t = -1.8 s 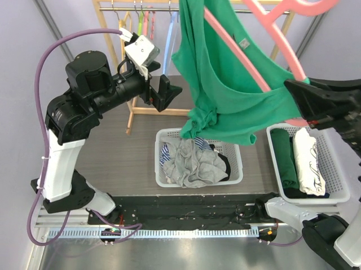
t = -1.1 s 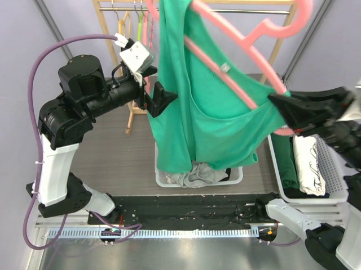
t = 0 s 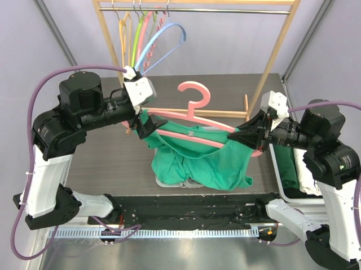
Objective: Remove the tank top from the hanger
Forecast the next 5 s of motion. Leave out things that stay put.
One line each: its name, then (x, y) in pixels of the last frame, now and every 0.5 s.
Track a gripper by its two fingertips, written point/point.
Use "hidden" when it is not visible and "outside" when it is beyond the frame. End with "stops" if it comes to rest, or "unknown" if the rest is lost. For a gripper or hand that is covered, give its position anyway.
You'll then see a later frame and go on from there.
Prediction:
green tank top: (200, 154) (195, 152) (193, 149) (187, 138) (182, 127) (182, 130) (182, 134) (182, 134) (183, 135) (183, 136) (178, 148)
large pink plastic hanger: (193, 124) (185, 120) (180, 116) (174, 104) (170, 92) (173, 95) (177, 102) (175, 103) (174, 105) (172, 107) (178, 111)
robot's left gripper: (156, 92)/(169, 120) (166, 108)/(170, 125) (167, 113)/(167, 116) (167, 98)/(168, 100) (162, 88)/(163, 89) (169, 97)/(170, 98) (171, 103)/(171, 104) (169, 102)/(170, 103) (165, 105)/(166, 106) (161, 108)/(162, 109) (174, 112)/(175, 113)
robot's right gripper: (228, 132)/(229, 130) (222, 125)/(223, 123) (219, 116)/(221, 109) (239, 75)/(259, 67) (244, 91)/(267, 84) (223, 97)/(243, 88) (222, 91)/(232, 85) (229, 88)/(229, 88) (259, 74)/(259, 74) (244, 90)/(246, 90) (252, 120)/(275, 106)

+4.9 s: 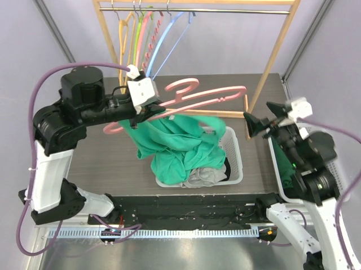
green tank top: (178, 146) (178, 153) (178, 154) (179, 152) (182, 143) (183, 139) (184, 137) (184, 135) (187, 120) (189, 123) (193, 127)
large pink plastic hanger: (176, 105) (184, 126) (188, 130) (193, 133) (213, 125) (219, 121) (224, 120) (229, 119) (247, 119) (249, 140) (297, 113)
robot's left gripper: (166, 106)/(166, 107) (178, 125)/(178, 127) (177, 129)/(177, 131) (182, 124)/(181, 132) (168, 71)/(180, 103) (140, 79)/(158, 106) (164, 88)/(177, 111) (177, 96)/(177, 96) (156, 55)/(156, 55) (194, 50)/(194, 50) (212, 61)/(212, 61)
robot's right gripper: (245, 111)/(267, 102) (238, 125)/(253, 106) (231, 139)/(235, 126) (231, 141)/(231, 140) (246, 144)/(247, 142) (255, 143)/(256, 142) (256, 143)/(256, 142) (258, 141)/(259, 140) (268, 141)/(269, 140) (289, 175)/(290, 174) (329, 161)/(330, 160)

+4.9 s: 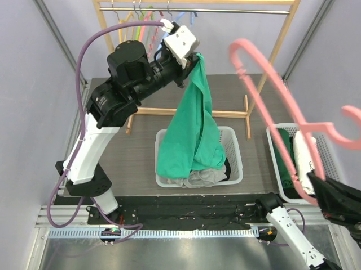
green tank top: (191, 127) (199, 127) (195, 155) stops
large pink plastic hanger: (290, 123) (314, 90) (273, 79) (262, 73) (253, 74) (246, 69) (239, 56) (231, 47) (228, 45) (232, 44) (234, 46)
robot's left gripper: (203, 57)/(203, 57) (216, 59)/(216, 59) (203, 126)/(203, 126) (176, 146)/(176, 146) (175, 148)/(175, 148) (174, 154)/(174, 154) (170, 134)/(180, 150) (167, 115)/(179, 136) (159, 110)/(172, 132) (135, 89)/(155, 109) (107, 60)/(136, 72)
robot's right gripper: (312, 167)/(313, 166) (316, 131)/(317, 131) (282, 110)/(283, 110) (273, 99)/(275, 99) (265, 98)/(266, 98) (259, 91)/(260, 91) (251, 74)/(252, 74) (243, 62)/(244, 62) (236, 62)/(238, 62) (233, 83)/(252, 80) (267, 74)/(294, 77)

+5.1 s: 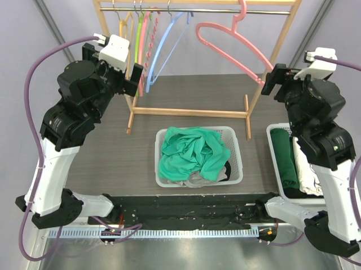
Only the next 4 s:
large pink plastic hanger: (235, 47) (247, 41) (258, 44) (259, 41) (255, 35) (255, 37) (262, 48) (257, 46) (252, 37)
wooden clothes rack: (193, 63) (193, 63) (193, 63) (193, 63) (193, 63) (193, 63) (194, 63) (195, 60) (195, 55)
robot's left gripper: (106, 59)/(136, 70) (74, 53)/(104, 55) (90, 74)/(114, 75) (99, 81)/(121, 83) (106, 83)/(126, 84) (116, 88)/(133, 88) (118, 85)/(134, 86) (120, 87)/(136, 87) (119, 91)/(135, 92)
robot's right gripper: (267, 73)/(295, 76) (262, 82)/(283, 88) (246, 84)/(268, 83) (275, 78)/(299, 77) (273, 88)/(284, 93) (262, 101)/(272, 105) (258, 111)/(261, 113) (253, 101)/(256, 103) (251, 89)/(255, 91)

